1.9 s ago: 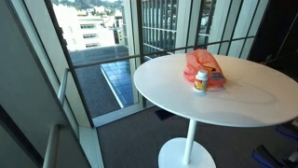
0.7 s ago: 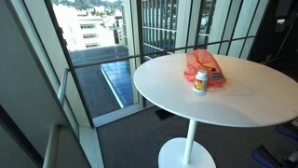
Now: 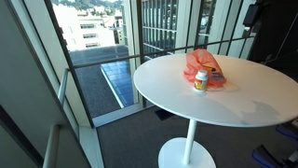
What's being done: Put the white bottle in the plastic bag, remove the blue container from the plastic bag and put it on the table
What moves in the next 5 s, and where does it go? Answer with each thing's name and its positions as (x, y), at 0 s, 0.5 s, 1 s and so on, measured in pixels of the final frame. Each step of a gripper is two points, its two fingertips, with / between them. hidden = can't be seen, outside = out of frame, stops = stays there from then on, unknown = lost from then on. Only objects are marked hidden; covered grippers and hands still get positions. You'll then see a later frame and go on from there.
white bottle: (201, 81) (201, 81) (201, 81) (201, 81) (201, 81) (201, 81) (201, 81) (200, 81) (199, 80) (201, 72) (203, 59)
gripper: (256, 33)/(246, 38) (249, 36)/(240, 41) (230, 46)/(222, 52) (215, 55)/(206, 59) (212, 57)/(204, 61) (216, 61)/(207, 65) (209, 66)/(201, 71) (203, 73)/(198, 77) (200, 73)/(197, 76) (198, 67)/(195, 69) (200, 50)/(197, 52)

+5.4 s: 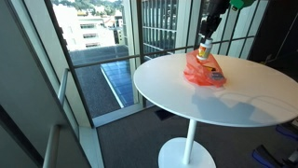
white bottle: (204, 49) (208, 52) (210, 57) (208, 66) (206, 72) stops
gripper: (207, 41)/(203, 43) (213, 42)/(209, 44) (212, 49)/(208, 51) (209, 58)/(205, 60) (209, 60)/(203, 63) (213, 57)/(204, 62) (213, 59)/(205, 63) (209, 59)/(201, 63) (211, 59)/(203, 63) (214, 59)/(206, 63) (216, 59)/(208, 63)

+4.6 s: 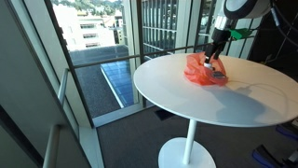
gripper: (215, 59)/(207, 63) (215, 60)/(207, 63) (212, 63)/(205, 66) (212, 62)/(205, 65) (213, 60)/(207, 64) (216, 65)/(210, 68) (219, 67)/(213, 70) (220, 70)/(215, 72) (222, 72)/(217, 74) (224, 71)/(218, 73) (225, 72)/(218, 74)

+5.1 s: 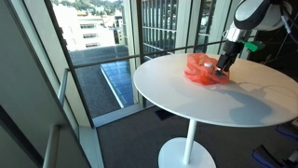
white bottle: (207, 72) (207, 72) (207, 72) (207, 72) (206, 72) (204, 72) (204, 72) (204, 72) (204, 72) (200, 72) (197, 72)
blue container with white cap: (218, 76) (218, 76) (218, 75) (218, 75) (217, 76) (216, 76) (216, 76) (216, 76) (215, 75) (212, 73) (209, 71)
red plastic bag: (206, 70) (206, 70) (206, 70) (206, 70) (205, 70) (204, 70) (204, 70) (204, 70) (203, 69) (201, 69) (198, 69)
gripper: (225, 72)/(218, 75) (223, 69)/(215, 72) (222, 69)/(214, 73) (222, 71)/(214, 74) (221, 72)/(212, 76) (220, 72)/(211, 75) (221, 73)/(210, 75) (221, 73)/(210, 76) (221, 76)/(212, 79) (220, 76)/(212, 78) (216, 70)/(209, 73)

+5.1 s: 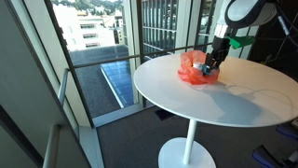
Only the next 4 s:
blue container with white cap: (208, 70) (210, 65) (214, 61) (233, 58) (249, 59) (252, 72) (252, 81) (251, 84) (251, 84)
gripper: (215, 69)/(208, 72) (213, 64)/(206, 67) (221, 61)/(214, 63) (242, 59)/(234, 62) (258, 61)/(248, 63) (261, 74)/(251, 76) (262, 79)/(251, 82) (254, 68)/(243, 71) (255, 51)/(244, 51)

